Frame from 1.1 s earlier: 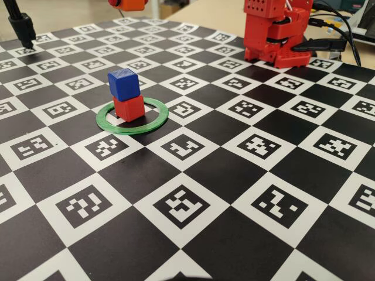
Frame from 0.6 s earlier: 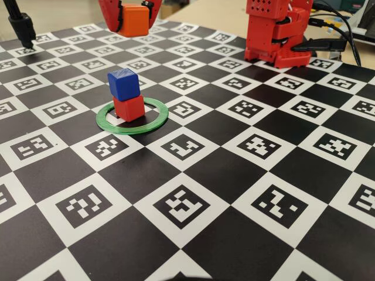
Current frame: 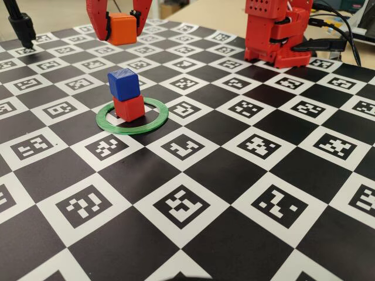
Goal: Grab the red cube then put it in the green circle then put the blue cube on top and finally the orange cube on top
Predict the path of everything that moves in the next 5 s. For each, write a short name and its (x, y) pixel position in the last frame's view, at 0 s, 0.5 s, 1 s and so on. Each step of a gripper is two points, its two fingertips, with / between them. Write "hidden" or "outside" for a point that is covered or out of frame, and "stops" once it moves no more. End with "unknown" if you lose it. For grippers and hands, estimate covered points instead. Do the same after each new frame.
orange cube: (121, 29) (113, 32) (116, 39) (124, 51) (125, 58) (121, 57) (120, 58) (118, 59) stops
red robot gripper: (106, 40)/(137, 35) (98, 43)/(129, 38) (101, 50)/(131, 44) (110, 63)/(139, 56) (111, 70)/(140, 62) (107, 69)/(137, 61) (105, 70)/(135, 62) (96, 74)/(136, 65) (86, 78)/(138, 68) (111, 48)/(147, 43) (136, 18)/(156, 19)

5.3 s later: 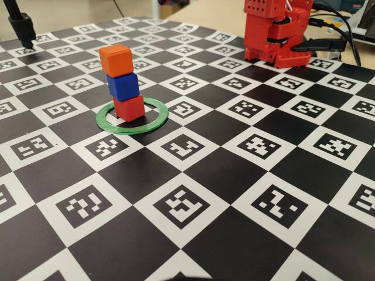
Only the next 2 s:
red robot gripper: (151, 0)/(161, 4) (192, 44)/(193, 45) (213, 69)/(210, 69) (225, 75)/(222, 74) (226, 75)/(223, 74)

